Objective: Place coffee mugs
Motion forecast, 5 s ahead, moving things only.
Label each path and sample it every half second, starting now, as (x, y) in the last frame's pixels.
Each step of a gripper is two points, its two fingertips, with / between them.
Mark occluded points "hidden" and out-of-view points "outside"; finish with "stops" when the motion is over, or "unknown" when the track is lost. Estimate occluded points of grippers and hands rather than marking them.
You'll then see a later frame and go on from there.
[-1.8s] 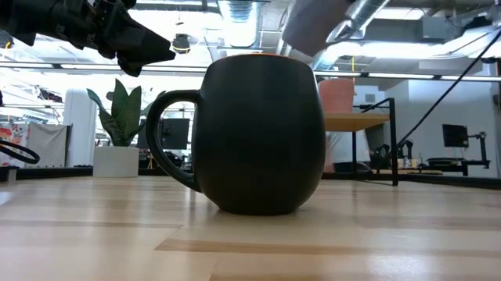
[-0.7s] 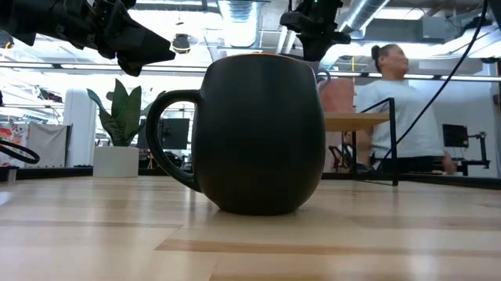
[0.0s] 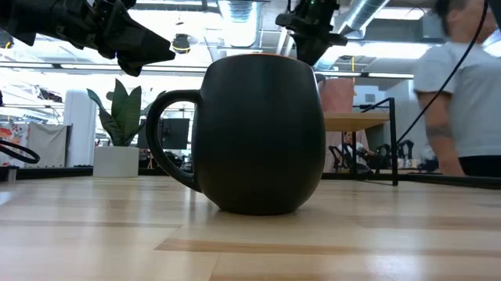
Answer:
black mug with orange rim: (250, 135) (250, 135) (250, 135) (250, 135) (250, 135) (250, 135) (257, 135) (302, 109) (363, 60) (356, 68) (347, 83)
robot's right gripper: (298, 69)/(305, 71) (296, 68)/(302, 70) (297, 68)/(303, 69) (313, 39)/(317, 42) (311, 45)/(312, 53) (267, 57)/(268, 67) (260, 97)/(262, 103) (278, 108)/(278, 109) (365, 52)/(366, 52) (367, 61)/(369, 61) (355, 74)/(356, 73)

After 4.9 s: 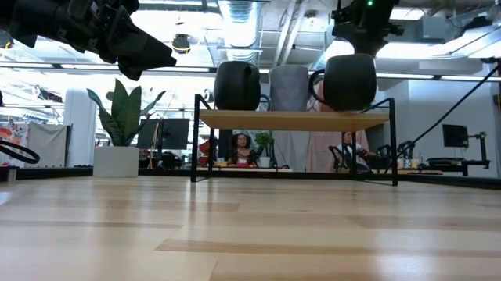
robot's left gripper: (175, 61)/(171, 54) (175, 61)/(171, 54) (175, 61)/(171, 55) (175, 61)/(171, 55) (175, 61)/(171, 55) (173, 43)/(167, 34) (164, 44)/(164, 43) (138, 62)/(138, 62) (131, 63)/(131, 63) (133, 64)/(133, 64) (134, 75)/(134, 75)
robot's right gripper: (357, 72)/(358, 72) (352, 78)/(355, 78) (348, 78)/(352, 77) (344, 72)/(351, 70) (346, 51)/(353, 50) (381, 36)/(385, 41) (388, 40)/(389, 44) (392, 40)/(392, 40) (394, 61)/(394, 61) (390, 91)/(390, 91) (399, 118)/(399, 118)

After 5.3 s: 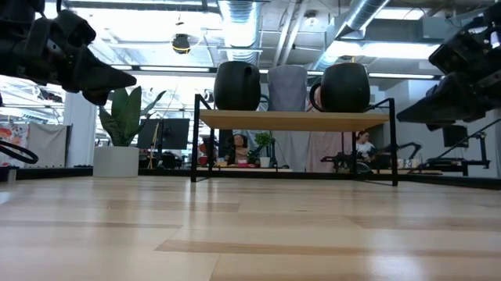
robot's left gripper: (134, 81)/(134, 81) (129, 96)/(129, 96) (130, 93)/(130, 93) (130, 93)/(130, 93) (130, 93)/(130, 93) (130, 91)/(130, 91) (130, 92)/(130, 92) (130, 91)/(130, 91) (130, 87)/(130, 87) (129, 79)/(129, 79) (129, 80)/(129, 80)
robot's right gripper: (394, 117)/(394, 117) (399, 97)/(399, 97) (397, 93)/(395, 94) (396, 110)/(396, 111) (400, 99)/(399, 99) (405, 87)/(404, 88) (405, 88)/(404, 89) (406, 85)/(405, 86) (398, 62)/(397, 64) (389, 71)/(388, 72) (391, 68)/(390, 70)

